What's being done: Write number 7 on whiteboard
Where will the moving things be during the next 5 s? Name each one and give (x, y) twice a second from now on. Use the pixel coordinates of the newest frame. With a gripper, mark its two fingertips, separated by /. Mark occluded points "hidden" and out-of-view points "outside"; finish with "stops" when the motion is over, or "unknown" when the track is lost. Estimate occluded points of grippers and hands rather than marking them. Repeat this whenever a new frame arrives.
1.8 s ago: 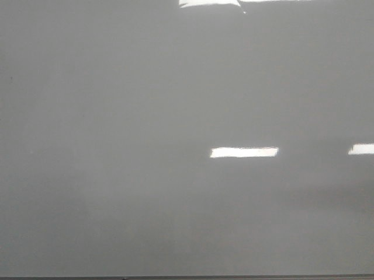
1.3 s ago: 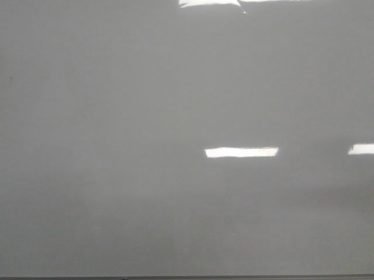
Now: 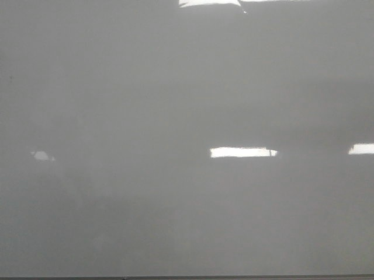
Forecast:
whiteboard marker with red attachment: hidden hidden hidden hidden hidden hidden hidden (62, 53) (71, 60) (70, 58) (91, 58)
left gripper: outside outside outside outside outside outside outside (55, 111)/(37, 70) (63, 123)/(45, 75) (63, 121)/(45, 74) (65, 119)/(49, 69)
right gripper: outside outside outside outside outside outside outside outside outside (106, 83)/(57, 36) (134, 68)/(94, 26)

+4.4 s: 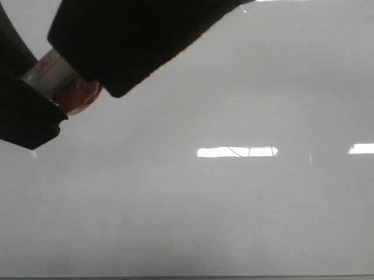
whiteboard marker with red attachment: (70, 60) (68, 55) (178, 70) (217, 66) (210, 48) (203, 31) (234, 20) (251, 93) (226, 57) (127, 28) (106, 3)
left gripper: (63, 123)/(45, 75) (63, 117)/(44, 71) (73, 124)/(70, 63) (78, 119)/(82, 63) (80, 107)/(84, 69) (81, 95)/(86, 74) (81, 91)/(87, 76) (81, 91)/(87, 76) (87, 87)/(91, 70) (114, 57)/(95, 5) (117, 53)/(96, 6)
right gripper: (105, 87)/(54, 40) (111, 66)/(68, 21) (217, 76)/(189, 43) (250, 69)/(231, 43) (236, 49)/(221, 28) (222, 30)/(212, 13) (251, 19)/(243, 4) (270, 94)/(259, 79) (259, 59)/(241, 38) (181, 32)/(146, 2) (177, 3)/(140, 0)

